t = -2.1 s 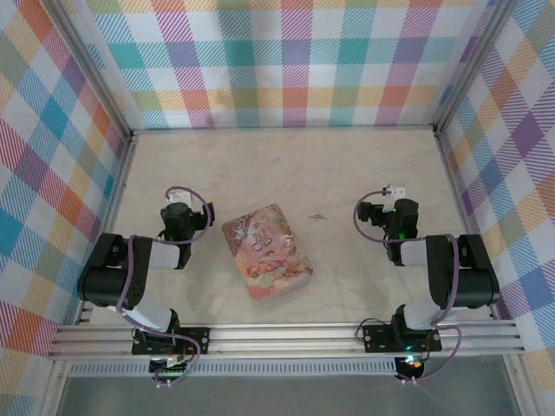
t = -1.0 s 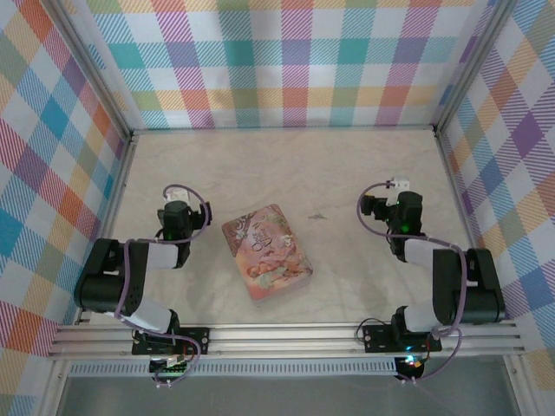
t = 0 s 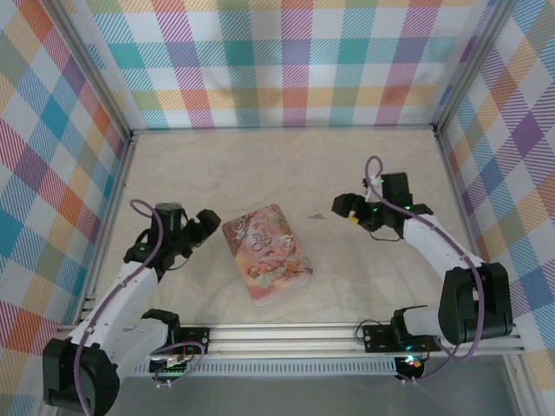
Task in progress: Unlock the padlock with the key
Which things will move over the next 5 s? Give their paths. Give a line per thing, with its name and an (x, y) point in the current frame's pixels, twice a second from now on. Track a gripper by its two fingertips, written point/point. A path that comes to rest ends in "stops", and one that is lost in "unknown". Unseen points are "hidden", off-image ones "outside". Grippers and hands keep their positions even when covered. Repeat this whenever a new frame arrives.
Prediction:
pink illustrated tin box: (268, 253) (269, 251) (272, 243) (272, 233) (272, 230) (273, 229) (279, 224) (288, 217) (297, 210) (293, 208) (285, 207)
small blue padlock: hidden hidden hidden hidden (303, 241) (302, 243) (301, 242) (301, 239) (300, 237) (294, 236) (285, 235)
robot's left gripper: (198, 238)/(216, 220) (227, 239)/(244, 224) (247, 210)/(264, 196) (244, 191)/(266, 177) (223, 240)/(249, 226) (242, 259)/(267, 244) (237, 244)/(261, 229) (236, 220)/(261, 207) (259, 200)/(284, 189) (254, 199)/(278, 187) (241, 197)/(265, 184)
robot's right gripper: (332, 208)/(349, 217) (299, 241)/(314, 246) (288, 256)/(304, 260) (280, 248)/(298, 252) (301, 208)/(321, 212) (292, 187)/(309, 191) (295, 194)/(309, 198) (302, 206)/(317, 210) (320, 210)/(336, 215) (315, 207)/(331, 213) (302, 205)/(318, 210)

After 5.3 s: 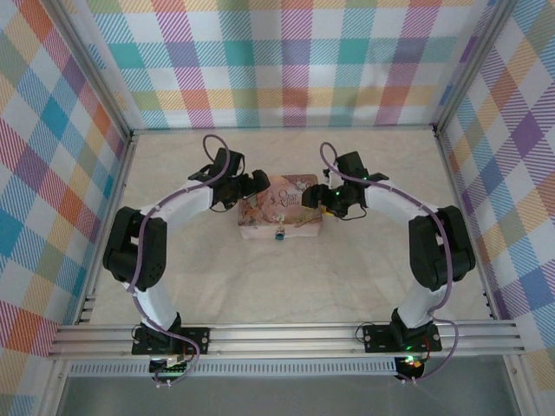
small silver keys on ring: hidden hidden hidden (338, 216) (338, 216) (332, 211) (320, 202) (308, 193) (303, 192) stops
robot's left gripper: (239, 197)/(264, 184) (226, 197)/(252, 185) (245, 232)/(273, 225) (249, 238)/(276, 230) (248, 242)/(274, 233) (248, 242)/(275, 233) (252, 228)/(275, 219) (279, 198)/(289, 193) (290, 194)/(296, 190) (292, 190)/(301, 185) (297, 188)/(302, 186)
robot's right gripper: (303, 204)/(320, 210) (334, 197)/(352, 202) (338, 204)/(351, 207) (335, 211)/(346, 213) (336, 213)/(341, 214) (337, 213)/(337, 213) (340, 187)/(340, 187) (313, 188)/(314, 188) (306, 189)/(307, 189) (301, 190)/(301, 190) (298, 191)/(298, 191)

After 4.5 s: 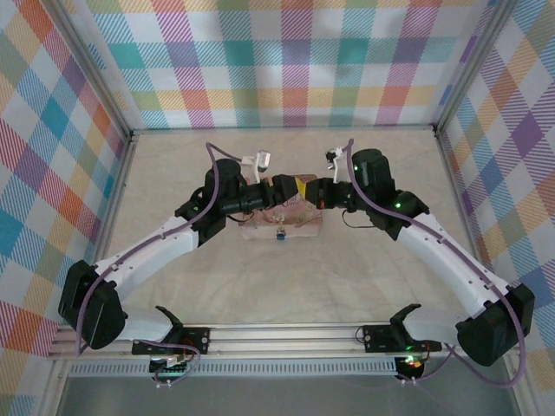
small silver keys on ring: (300, 192) (299, 191) (299, 190) (299, 189) (300, 187) (302, 184) (303, 184) (310, 187) (303, 205) (298, 218) (295, 225)
robot's left gripper: (293, 191)/(302, 186) (297, 188)/(302, 186) (298, 187)/(301, 186) (299, 186)/(302, 186) (304, 194)/(308, 193) (305, 196)/(308, 196) (304, 196)/(304, 196) (295, 198)/(296, 198) (290, 226)/(290, 226) (292, 230)/(292, 230) (292, 231)/(292, 231)
robot's right gripper: (302, 190)/(302, 190) (298, 191)/(298, 191) (297, 190)/(297, 190) (298, 188)/(298, 188) (302, 182)/(302, 182) (305, 177)/(305, 177) (306, 179)/(307, 179) (314, 183)/(318, 186) (309, 200)/(313, 201) (299, 218)/(300, 216) (298, 220)/(299, 218)

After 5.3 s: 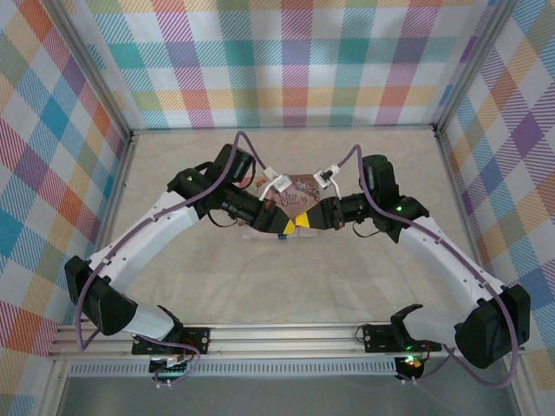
small silver keys on ring: (295, 225) (295, 225) (296, 205) (295, 190) (294, 181) (294, 179) (294, 180) (299, 190) (301, 200) (297, 204) (297, 205)
robot's left gripper: (293, 231)/(293, 231) (290, 228)/(292, 228) (257, 200)/(270, 195) (265, 189)/(278, 181) (290, 180)/(294, 177) (291, 181)/(295, 179) (293, 178)/(293, 177) (292, 184)/(293, 184) (294, 209)/(294, 209) stops
robot's right gripper: (297, 222)/(297, 221) (298, 221)/(298, 221) (300, 200)/(300, 200) (300, 181)/(300, 181) (297, 176)/(297, 176) (297, 176)/(298, 176) (299, 174)/(299, 174) (309, 187)/(316, 190) (306, 196)/(311, 196) (300, 202)/(304, 201) (301, 207)/(302, 206)

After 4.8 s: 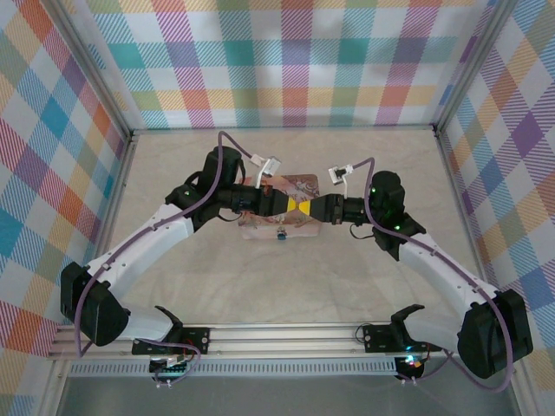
pink illustrated tin box: (280, 206) (280, 206) (280, 206) (280, 206) (280, 206) (288, 202) (290, 202) (290, 202) (290, 201) (291, 200) (294, 198)
small blue padlock: (282, 234) (282, 234) (282, 234) (281, 234) (281, 234) (285, 230) (287, 230) (286, 230) (287, 229) (288, 228) (294, 226)
small silver keys on ring: (297, 205) (298, 205) (300, 205) (319, 202) (335, 207) (337, 213) (332, 182) hidden hidden hidden hidden
robot's left gripper: (294, 206)/(295, 206) (294, 205)/(294, 205) (283, 201)/(290, 201) (240, 214)/(264, 208) (234, 211)/(260, 202) (249, 195)/(273, 186) (241, 214)/(265, 209) (264, 234)/(287, 238) (279, 228)/(302, 236) (284, 228)/(306, 237) (294, 228)/(312, 237)
robot's right gripper: (300, 206)/(302, 205) (301, 207)/(301, 207) (303, 207)/(303, 207) (322, 202)/(322, 202) (338, 207)/(338, 207) (340, 213)/(340, 213) (335, 180)/(335, 181) (329, 160)/(329, 160) (328, 162)/(328, 162) stops

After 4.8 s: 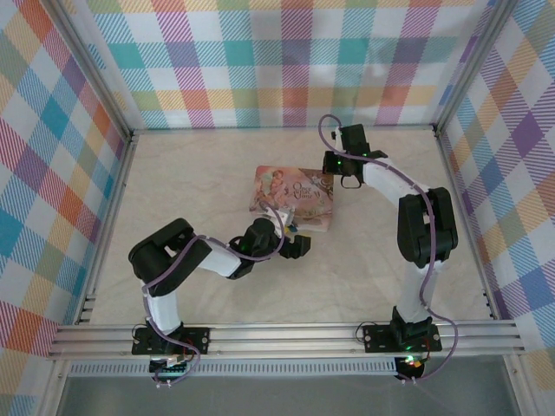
pink illustrated tin box: (292, 198) (297, 197) (301, 195) (304, 193) (305, 190) (305, 190) (305, 190) (304, 189) (302, 188) stops
small blue padlock: (292, 227) (297, 224) (303, 222) (309, 219) (309, 218) (308, 218) (307, 218) (306, 216) (303, 214) (297, 213) (293, 212)
robot's left gripper: (290, 229)/(310, 238) (298, 224)/(317, 232) (299, 222)/(315, 229) (305, 220)/(320, 225) (304, 220)/(320, 225) (307, 221)/(321, 225) (305, 221)/(318, 224) (307, 220)/(321, 223) (303, 217)/(315, 219) (298, 220)/(306, 220) (297, 215)/(303, 215)
robot's right gripper: (327, 163)/(327, 163) (327, 166)/(327, 166) (327, 168)/(327, 168) (327, 168)/(327, 168) (327, 170)/(327, 170) (331, 172)/(331, 172) (351, 167)/(351, 167) (349, 190)/(349, 190) (345, 189)/(345, 189) stops

